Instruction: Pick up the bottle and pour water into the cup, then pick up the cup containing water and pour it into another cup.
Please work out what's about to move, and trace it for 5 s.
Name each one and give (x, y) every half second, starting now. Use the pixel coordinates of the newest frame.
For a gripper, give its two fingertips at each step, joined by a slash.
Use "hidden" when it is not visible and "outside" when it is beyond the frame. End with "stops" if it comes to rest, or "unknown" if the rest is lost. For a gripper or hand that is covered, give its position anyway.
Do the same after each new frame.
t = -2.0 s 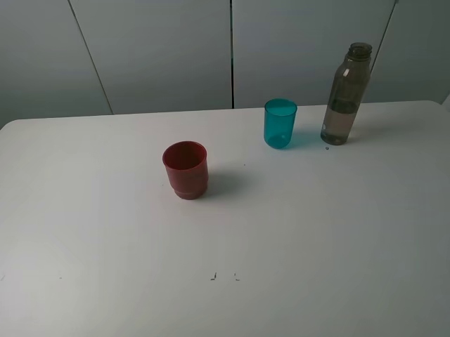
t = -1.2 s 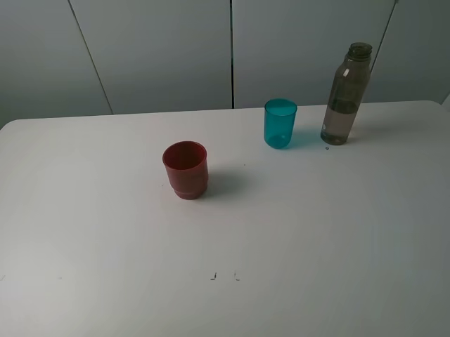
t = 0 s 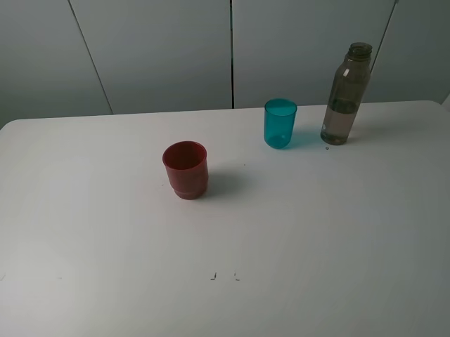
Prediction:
black robot gripper: outside outside outside (395, 111)/(397, 107) (378, 140)/(380, 136) (357, 163)/(360, 159) (344, 155)/(348, 152) (333, 141)/(342, 138) (327, 132)/(343, 128) (321, 122)/(344, 118) (318, 115)/(346, 110)

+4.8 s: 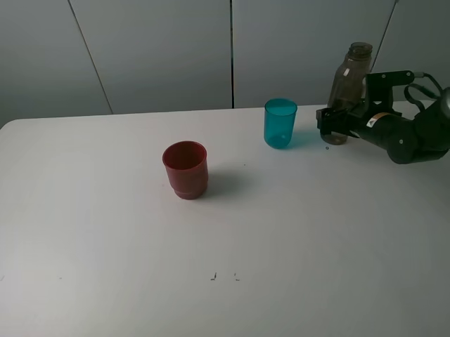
smoky transparent bottle: (347, 95) (347, 95) (347, 95) (347, 95) (347, 95) (347, 95) (347, 93) (341, 88) (337, 69) (332, 54) (324, 52)
black robot gripper: (317, 116)/(345, 111) (320, 113)/(350, 109) (321, 107)/(353, 104) (320, 103)/(353, 100) (318, 104)/(351, 100) (316, 102)/(350, 99) (321, 103)/(349, 100) (315, 100)/(344, 95) (313, 83)/(342, 77) (309, 71)/(337, 62) (305, 69)/(329, 54)

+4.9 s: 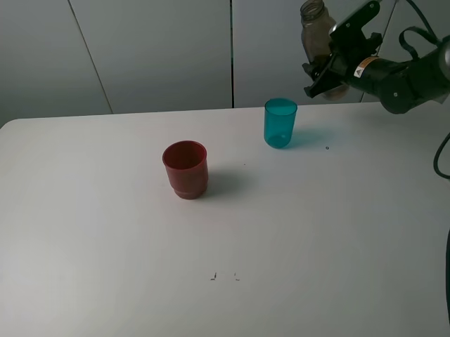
smoky transparent bottle: (325, 51) (321, 58) (317, 66) (318, 70) (321, 72) (322, 73) (325, 74) (326, 74) (328, 73) (329, 71) (331, 68)
black robot gripper: (304, 68)/(330, 53) (307, 75)/(324, 56) (309, 82)/(318, 58) (313, 86)/(319, 60) (318, 89)/(321, 61) (320, 89)/(322, 61) (324, 90)/(324, 61) (326, 90)/(323, 61) (329, 89)/(324, 61) (331, 87)/(326, 59) (333, 85)/(327, 56)

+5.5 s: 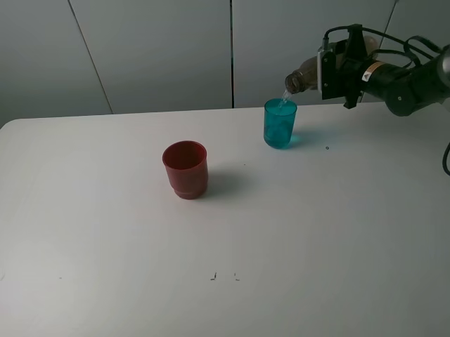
smoky transparent bottle: (333, 65) (333, 65) (330, 65) (327, 65) (324, 68) (322, 71) (340, 68) (360, 69) (362, 78) (360, 85) (359, 86)
black robot gripper: (335, 82)/(328, 53) (337, 81)/(327, 53) (336, 81)/(323, 53) (333, 80)/(319, 53) (328, 84)/(319, 56) (319, 87)/(322, 59) (324, 82)/(344, 67) (335, 82)/(364, 78) (336, 89)/(365, 88) (335, 95)/(364, 93) (334, 97)/(362, 95)

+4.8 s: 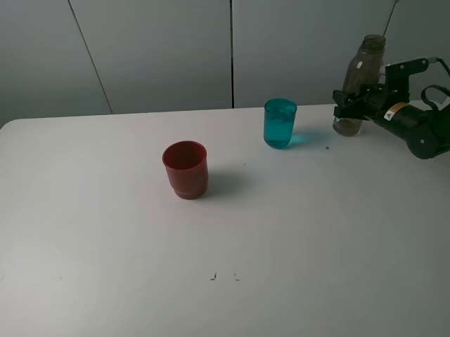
black robot gripper: (334, 96)/(363, 94) (333, 98)/(362, 96) (329, 105)/(365, 101) (330, 118)/(369, 111) (335, 137)/(372, 128) (327, 170)/(364, 153) (317, 185)/(351, 163) (301, 174)/(335, 152) (284, 158)/(320, 138) (272, 147)/(308, 129) (268, 142)/(304, 125)

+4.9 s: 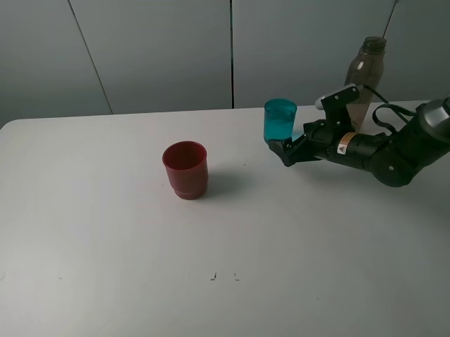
black robot gripper: (268, 143)/(304, 126) (267, 137)/(303, 120) (267, 132)/(303, 116) (266, 131)/(302, 114) (266, 131)/(302, 114) (269, 130)/(304, 114) (263, 131)/(298, 116) (259, 130)/(293, 115) (256, 128)/(291, 114) (254, 126)/(289, 112) (253, 125)/(287, 111)

